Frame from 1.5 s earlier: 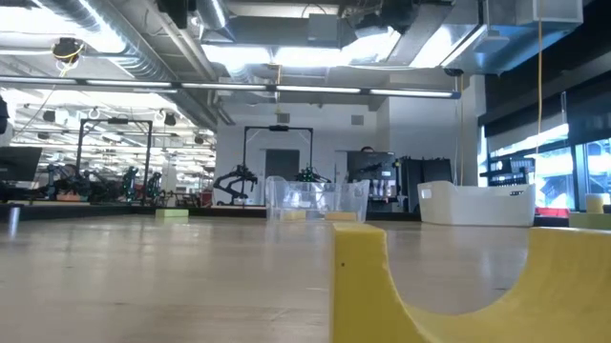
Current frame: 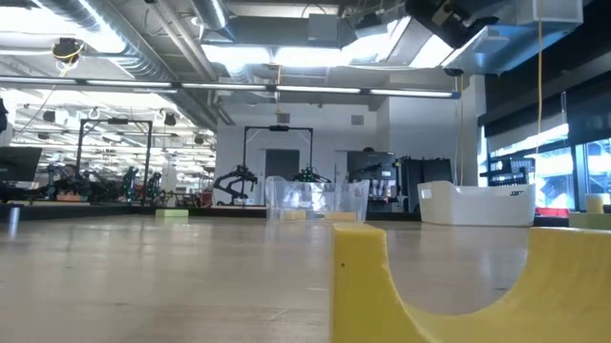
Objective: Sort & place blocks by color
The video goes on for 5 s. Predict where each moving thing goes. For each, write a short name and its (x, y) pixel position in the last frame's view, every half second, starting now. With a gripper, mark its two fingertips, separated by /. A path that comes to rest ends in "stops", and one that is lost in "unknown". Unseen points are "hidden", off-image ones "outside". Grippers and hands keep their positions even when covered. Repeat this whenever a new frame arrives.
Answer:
yellow arch block: (477, 290) (477, 290) (477, 290) (477, 290) (475, 290) (426, 279) (346, 261) (275, 146) (291, 127) (311, 154) (325, 185)
robot's left gripper: (150, 1)/outside (149, 1)/outside (149, 2)/outside (149, 2)/outside (149, 2)/outside (149, 2)/outside (149, 2)/outside (147, 3)/outside (147, 5)/outside (154, 18)/(153, 8) (156, 27)/(160, 19)
robot's right gripper: outside/(468, 13) outside/(478, 54) outside/(436, 92) outside/(468, 218) outside/(476, 275) outside (422, 327)/(404, 315) (273, 144)/(289, 152) (296, 125)/(306, 127) (327, 165)/(332, 165) (338, 198)/(342, 198)

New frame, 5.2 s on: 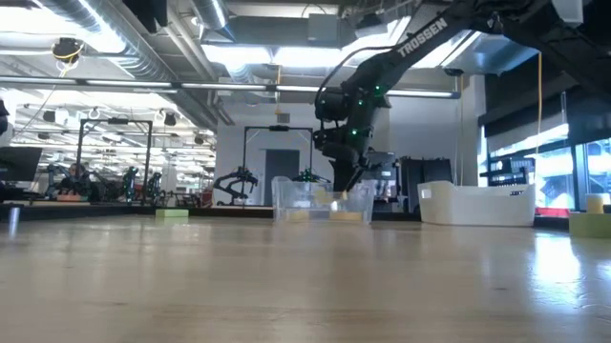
yellow arch block: (331, 197) (331, 207) (330, 212) stops
robot's left gripper: (155, 33)/(164, 28) (161, 51)/(172, 48) (161, 78)/(174, 79) (178, 124)/(189, 124) (172, 145)/(182, 145) (180, 145)/(191, 144) (177, 145)/(189, 144) (173, 151)/(192, 151) (161, 181)/(180, 183) (167, 189)/(188, 191) (147, 179)/(168, 185)
robot's right gripper: (336, 197)/(340, 197) (334, 196)/(340, 196) (315, 129)/(317, 136) (319, 101)/(314, 111) (309, 98)/(305, 107) (300, 94)/(296, 103) stops

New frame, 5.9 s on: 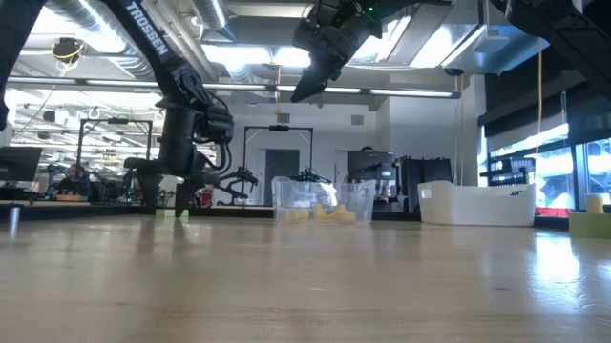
flat green block: (172, 213) (172, 213) (172, 213) (172, 213) (172, 213) (172, 213) (172, 213) (170, 213) (170, 208) (176, 190) (155, 150)
robot's left gripper: (154, 210)/(179, 216) (155, 205)/(179, 212) (167, 204)/(191, 210) (157, 205)/(182, 212) (158, 208)/(183, 215) (160, 207)/(184, 214) (160, 210)/(181, 216) (159, 214)/(170, 217) (163, 208)/(172, 211) (172, 188)/(179, 191) (173, 158)/(177, 160)
robot's right gripper: (296, 93)/(293, 101) (296, 93)/(293, 101) (296, 93)/(293, 101) (296, 93)/(293, 101) (296, 93)/(293, 101) (296, 93)/(293, 101) (296, 93)/(292, 100) (295, 92)/(292, 100) (295, 92)/(292, 100) (297, 93)/(293, 101) (331, 52)/(324, 62)

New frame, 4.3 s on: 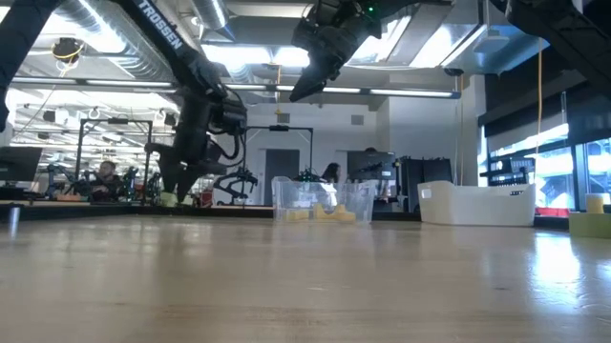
flat green block: (176, 199) (176, 176) (125, 111) (74, 46) hidden hidden hidden hidden hidden hidden hidden
robot's left gripper: (173, 196)/(181, 200) (176, 177)/(181, 179) (162, 115)/(165, 113) (77, 52)/(72, 43) outside outside outside outside outside outside outside
robot's right gripper: (295, 92)/(292, 100) (317, 74)/(311, 83) (346, 44)/(337, 54) (350, 32)/(339, 45) (348, 31)/(337, 44) (348, 26)/(336, 40) (347, 21)/(334, 35) (342, 19)/(329, 32) (338, 10)/(324, 24) stops

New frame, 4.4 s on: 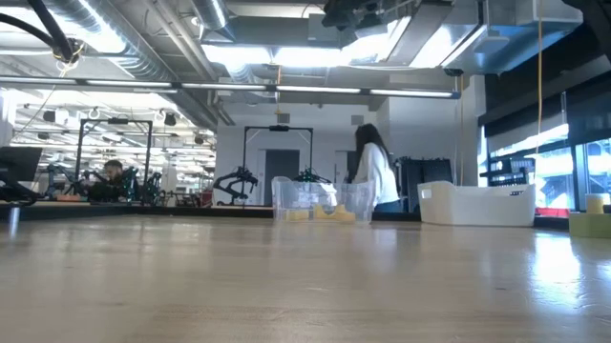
robot's right gripper: (338, 10)/(324, 24) (338, 7)/(324, 22) outside/(323, 12) outside outside outside outside outside outside outside outside/(10, 188)

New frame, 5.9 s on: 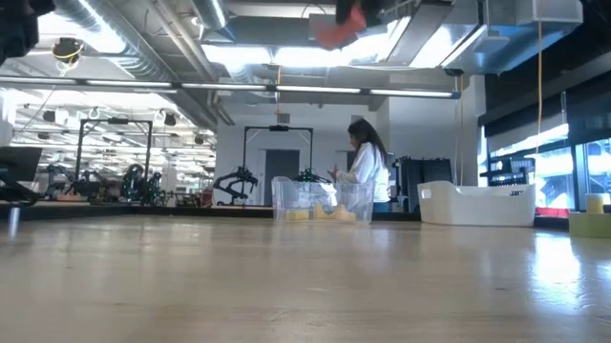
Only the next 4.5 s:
red arch block: (341, 28) (392, 90) (431, 144) (452, 175) hidden hidden hidden hidden hidden hidden
robot's left gripper: (12, 4)/outside (112, 38)/(104, 18) (178, 31)/(176, 14) (192, 50)/(193, 33) stops
robot's right gripper: (343, 26)/(358, 33) (394, 87)/(404, 87) (443, 140)/(451, 135) (452, 180)/(460, 176) (451, 183)/(465, 176) (489, 170)/(501, 166) (508, 156)/(507, 156) outside/(596, 180) (601, 221)/(581, 212) (586, 225)/(567, 215)

